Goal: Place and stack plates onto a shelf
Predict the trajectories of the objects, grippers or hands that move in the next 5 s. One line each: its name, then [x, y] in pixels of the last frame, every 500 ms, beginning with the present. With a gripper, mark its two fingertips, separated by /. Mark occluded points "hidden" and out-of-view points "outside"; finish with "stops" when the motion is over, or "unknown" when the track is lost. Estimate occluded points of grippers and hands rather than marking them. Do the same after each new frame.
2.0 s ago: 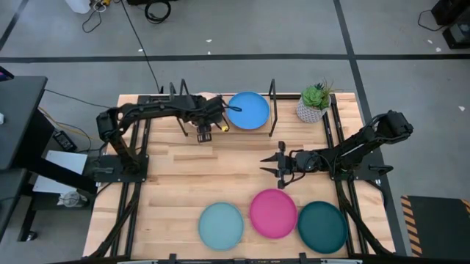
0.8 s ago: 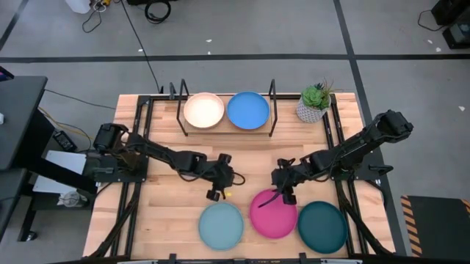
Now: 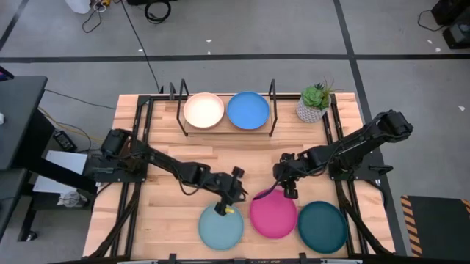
magenta plate: [273, 213] [273, 213] [273, 213] [274, 213] [274, 213] [273, 210] [271, 199] [266, 186] [255, 160] [252, 136] [250, 111]
robot's left gripper: [248, 194]/[245, 200] [253, 210]/[249, 215] [253, 213]/[249, 217] [254, 211]/[250, 215] [253, 212]/[248, 215] [251, 211]/[248, 213] [251, 209]/[250, 209] [249, 204]/[249, 204] [240, 167]/[240, 167] [239, 129]/[239, 129] [240, 125]/[240, 125]
robot's right gripper: [279, 186]/[278, 180] [290, 181]/[290, 174] [289, 178]/[290, 171] [288, 179]/[288, 172] stops

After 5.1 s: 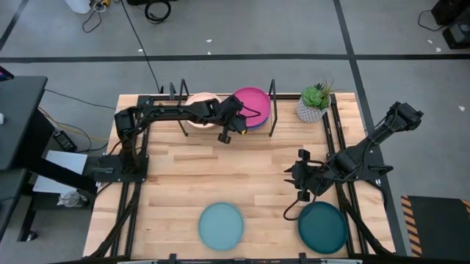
light blue plate: [221, 226] [221, 226] [221, 226] [221, 226] [220, 225] [216, 213] [216, 170] [211, 146] [206, 122] [203, 108] [204, 110]
robot's left gripper: [241, 125]/[241, 125] [243, 124]/[242, 129] [234, 164]/[233, 169] [223, 194]/[223, 200] [215, 200]/[216, 206] [214, 191]/[214, 191] [217, 146]/[217, 147] [208, 97]/[208, 97] [203, 87]/[203, 87] [202, 87]/[202, 89] [216, 97]/[215, 103]
robot's right gripper: [285, 180]/[285, 173] [285, 180]/[285, 173] [284, 179]/[284, 172] [281, 178]/[280, 171] [277, 176]/[276, 169] [274, 178]/[273, 170] [276, 179]/[276, 172] [271, 172]/[271, 165] [268, 166]/[269, 159] [268, 162]/[269, 155] [269, 161]/[270, 155]

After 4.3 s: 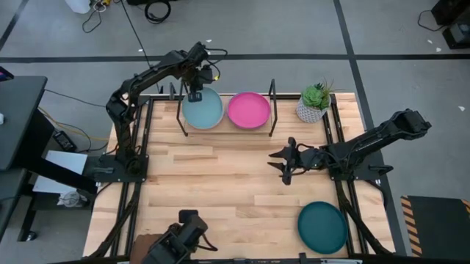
dark teal plate: [322, 227] [322, 227] [322, 227] [322, 227] [322, 227] [322, 227] [322, 227] [291, 203] [276, 192] [269, 188] [267, 182]
robot's left gripper: [202, 88]/[202, 89] [204, 83]/[204, 89] [232, 123]/[230, 128] [230, 167]/[228, 171] [234, 184]/[232, 188] [242, 182]/[241, 186] [245, 184]/[243, 189] [250, 184]/[246, 191] [255, 179]/[250, 182] [257, 179]/[251, 179] [253, 183]/[251, 183]
robot's right gripper: [268, 163]/[269, 156] [268, 160]/[270, 154] [271, 173]/[272, 167] [279, 188]/[278, 182] [306, 202]/[304, 196] [317, 205]/[315, 199] [316, 203]/[316, 203] [297, 184]/[297, 184] [286, 176]/[286, 176] [280, 172]/[280, 172] [275, 164]/[275, 163]

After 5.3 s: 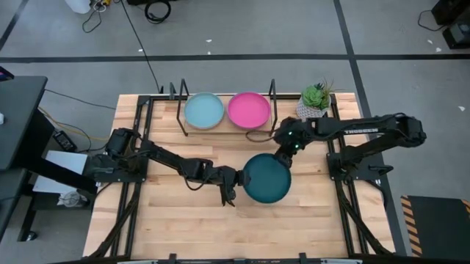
dark teal plate: [267, 178] [261, 151] [255, 124] [250, 108] stops
robot's left gripper: [251, 181]/[249, 181] [245, 169]/[244, 170] [237, 130]/[236, 132] [242, 114]/[240, 118] [245, 114]/[243, 122] [243, 116]/[241, 123] [236, 148]/[234, 154] [220, 155]/[218, 161] [198, 150]/[197, 156] [187, 150]/[187, 155] [184, 149]/[184, 152]
robot's right gripper: [274, 159]/[274, 157] [281, 140]/[283, 135] [283, 145]/[285, 140] [283, 152]/[284, 146] [283, 155]/[285, 150] [283, 155]/[285, 150] [282, 159]/[282, 152] [285, 154]/[285, 148] [292, 154]/[291, 148] stops

